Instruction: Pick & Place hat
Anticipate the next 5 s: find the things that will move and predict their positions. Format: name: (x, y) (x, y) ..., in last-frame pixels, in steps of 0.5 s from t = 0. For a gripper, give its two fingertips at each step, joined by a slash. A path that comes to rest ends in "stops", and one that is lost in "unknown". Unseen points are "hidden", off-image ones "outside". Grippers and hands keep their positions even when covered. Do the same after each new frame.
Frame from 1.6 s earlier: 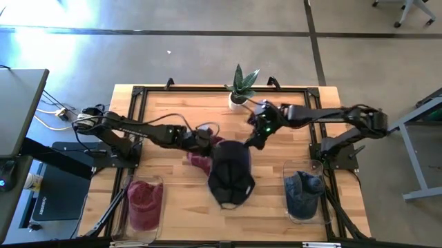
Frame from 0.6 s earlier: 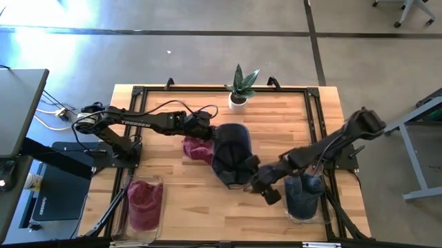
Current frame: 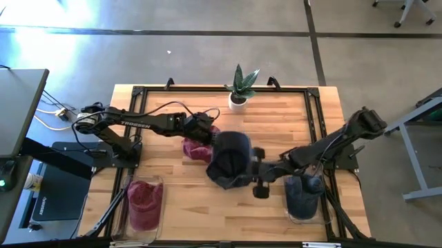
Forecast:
blue denim cap: (230, 161) (239, 168) (246, 172) (244, 168) (245, 168) (245, 169) (237, 171) (228, 173) stops
robot's left gripper: (221, 144)/(221, 144) (230, 166)/(230, 166) (232, 156)/(232, 156) (228, 145)/(232, 147) (235, 187)/(235, 188) (250, 180)/(250, 180) (224, 162)/(224, 162) (216, 168)/(216, 168) (204, 188)/(204, 188) (201, 191)/(201, 191) (192, 163)/(192, 163)
robot's right gripper: (242, 176)/(242, 175) (249, 170)/(249, 169) (251, 178)/(252, 171) (256, 180)/(257, 174) (271, 167)/(273, 162) (285, 153)/(287, 148) (285, 153)/(287, 148) (273, 156)/(275, 150) (244, 156)/(243, 147) (237, 160)/(235, 153) (239, 161)/(239, 161)

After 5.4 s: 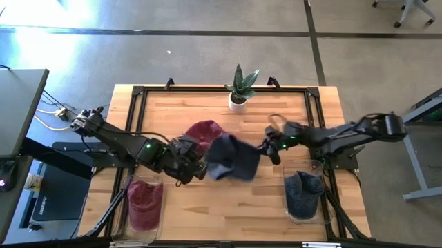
blue denim cap: (233, 158) (231, 141) (231, 144) (229, 146) (230, 159) (230, 161) (231, 161) (233, 159) (234, 158) (241, 155) (254, 141)
robot's left gripper: (203, 155)/(203, 155) (221, 134)/(221, 134) (219, 157)/(219, 157) (215, 147)/(215, 147) (210, 142)/(210, 142) (218, 136)/(218, 136) (217, 159)/(217, 159) (215, 173)/(215, 173) (201, 143)/(202, 145) (206, 133)/(214, 143) (211, 123)/(220, 128)
robot's right gripper: (251, 153)/(251, 152) (251, 141)/(251, 140) (250, 139)/(250, 139) (250, 143)/(250, 142) (252, 155)/(252, 155) (253, 157)/(253, 157) (253, 157)/(253, 156) (254, 154)/(254, 154) (256, 153)/(256, 153) (263, 151)/(263, 150) (279, 134)/(279, 133)

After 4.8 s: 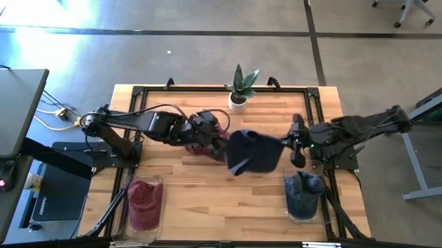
blue denim cap: (253, 152) (257, 125) (256, 128) (256, 130) (257, 131) (253, 136) (245, 138) (237, 148) (236, 176) (235, 191) (236, 189)
robot's left gripper: (219, 130)/(227, 138) (215, 128)/(224, 131) (228, 128)/(233, 125) (231, 141)/(235, 136) (240, 136)/(242, 129) (240, 124)/(240, 122) (244, 124)/(244, 124) (250, 149)/(250, 149) (246, 180)/(246, 180) (247, 187)/(247, 187) (245, 194)/(245, 194)
robot's right gripper: (274, 143)/(274, 143) (276, 123)/(276, 123) (275, 128)/(275, 128) (275, 129)/(275, 129) (274, 131)/(274, 130) (273, 141)/(273, 140) (275, 160)/(274, 150) (295, 147)/(292, 132) (274, 163)/(266, 149) (263, 167)/(253, 156) (256, 172)/(243, 163)

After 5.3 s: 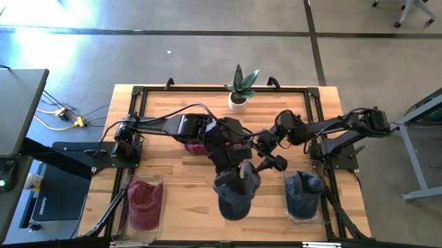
blue denim cap: (237, 190) (246, 190) (267, 187) (296, 186) (308, 192) (308, 197) (307, 199) (308, 195) stops
robot's left gripper: (244, 194)/(244, 194) (242, 195)/(242, 195) (255, 185)/(255, 185) (293, 185)/(293, 185) (301, 193)/(301, 193) (303, 193)/(303, 193) (307, 188)/(307, 188) (308, 183)/(308, 183) (304, 189)/(304, 189) (301, 189)/(301, 189) (300, 186)/(300, 189)
robot's right gripper: (253, 174)/(240, 165) (269, 184)/(257, 181) (286, 183)/(286, 183) (315, 183)/(315, 183) (322, 189)/(322, 189) (324, 199)/(324, 199) (322, 192)/(322, 192) (324, 189)/(324, 189) (327, 197)/(327, 197) (315, 192)/(315, 192) (312, 190)/(310, 185)

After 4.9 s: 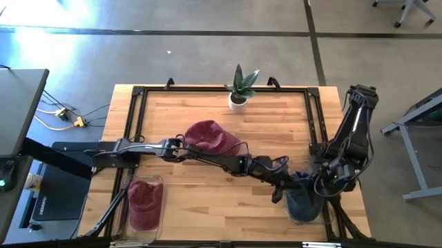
robot's left gripper: (300, 186)/(300, 188) (299, 178)/(299, 183) (297, 184)/(296, 189) (291, 168)/(290, 178) (287, 179)/(287, 183) (295, 178)/(295, 180) (296, 172)/(296, 177) (290, 170)/(290, 176) (290, 180)/(290, 180) (289, 181)/(289, 181) (286, 179)/(286, 179)
robot's right gripper: (310, 189)/(309, 187) (330, 189)/(329, 183) (325, 186)/(324, 178) (334, 184)/(335, 180) (325, 181)/(325, 181) (316, 175)/(316, 175) (318, 178)/(318, 178) (320, 181)/(320, 181) stops

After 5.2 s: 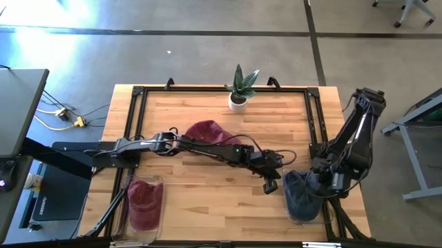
robot's left gripper: (280, 177)/(280, 178) (282, 176)/(282, 176) (285, 178)/(285, 178) (283, 178)/(283, 178) (282, 173)/(282, 173) (280, 175)/(280, 175) (280, 177)/(280, 177) (237, 168)/(237, 168) (215, 159)/(215, 159) (198, 156)/(198, 156) (181, 164)/(181, 164)
robot's right gripper: (321, 182)/(321, 182) (309, 180)/(309, 180) (310, 184)/(310, 184) (299, 193)/(299, 193) (305, 189)/(305, 189) (310, 181)/(310, 181) (315, 177)/(315, 177) (297, 164)/(297, 164) (282, 159)/(283, 155) (252, 155)/(250, 143) (238, 155)/(232, 145)

